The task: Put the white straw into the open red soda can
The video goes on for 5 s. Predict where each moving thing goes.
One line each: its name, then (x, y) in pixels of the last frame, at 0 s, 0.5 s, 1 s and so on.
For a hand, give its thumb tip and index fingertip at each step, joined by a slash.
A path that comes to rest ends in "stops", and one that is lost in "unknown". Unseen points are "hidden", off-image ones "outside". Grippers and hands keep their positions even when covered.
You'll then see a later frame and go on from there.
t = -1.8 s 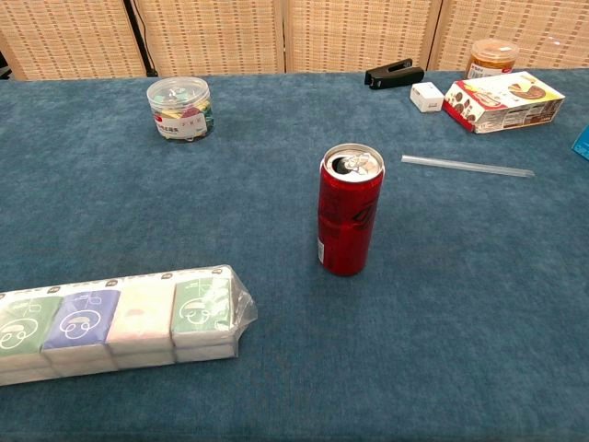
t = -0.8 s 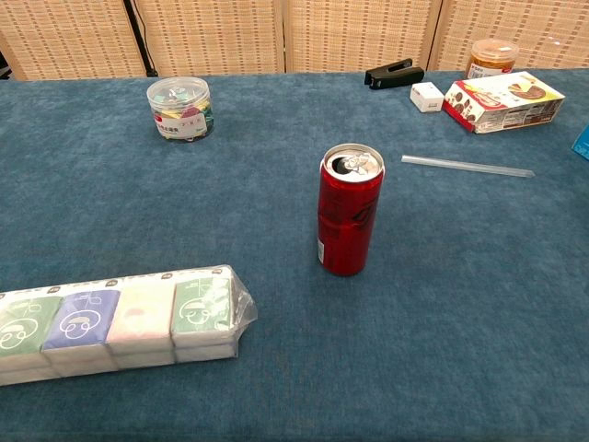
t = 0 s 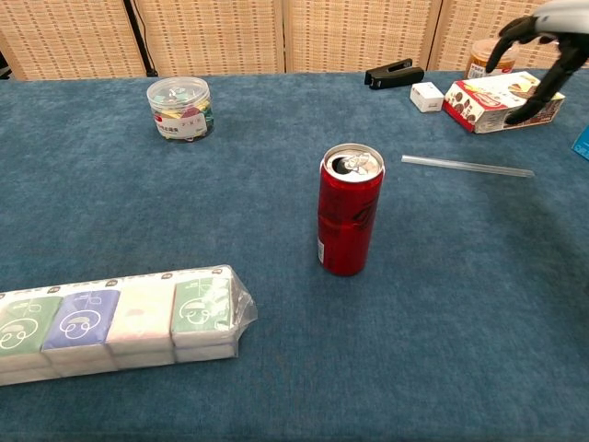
translucent white straw: (467, 166) (467, 166) (467, 166) (467, 166) (467, 166) (467, 166) (467, 166) (461, 155) (451, 122) (434, 51) (408, 9)
right robot hand: (507, 121)/(488, 71) (446, 148)/(436, 107) (422, 161)/(416, 130) (417, 167)/(414, 142) (418, 167)/(415, 149) (420, 167)/(419, 155) (421, 168)/(421, 158) (419, 160)/(418, 149) (412, 113)/(413, 101) (408, 31)/(411, 26) (398, 0)/(401, 0)

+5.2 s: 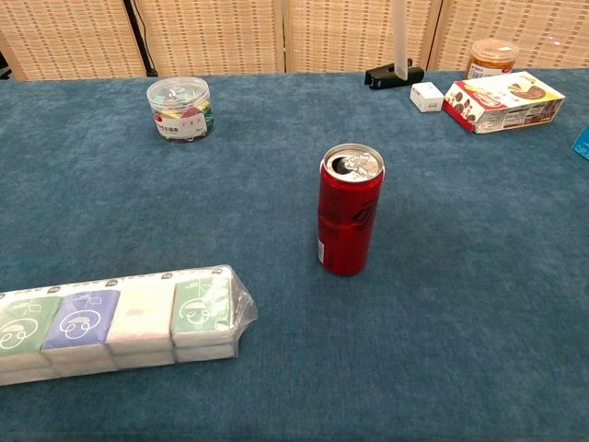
translucent white straw: (399, 2) (357, 37) (336, 52) (322, 64) (320, 69) (319, 78) (318, 79) (321, 87) (324, 99) (330, 119) (336, 144)
right robot hand: (394, 0)/(396, 0) (345, 0)/(347, 0) (321, 0)/(323, 0) (304, 0)/(306, 0) (299, 0)/(301, 0) (295, 0)/(297, 0) (294, 0)/(296, 0) (295, 0)/(297, 0) (301, 16)/(301, 12) (314, 50)/(312, 43) (329, 89)/(325, 80)

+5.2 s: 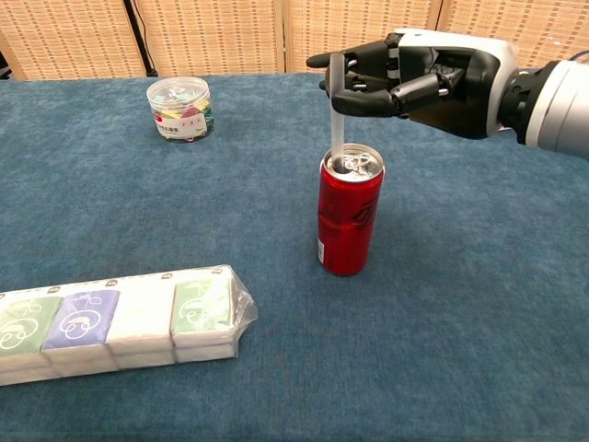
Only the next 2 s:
translucent white straw: (338, 155) (337, 172) (338, 187) (340, 196) (340, 196)
right robot hand: (334, 102)/(329, 93) (337, 123)/(320, 112) (346, 119)/(312, 93) (412, 110)/(368, 33) (495, 130)/(454, 8)

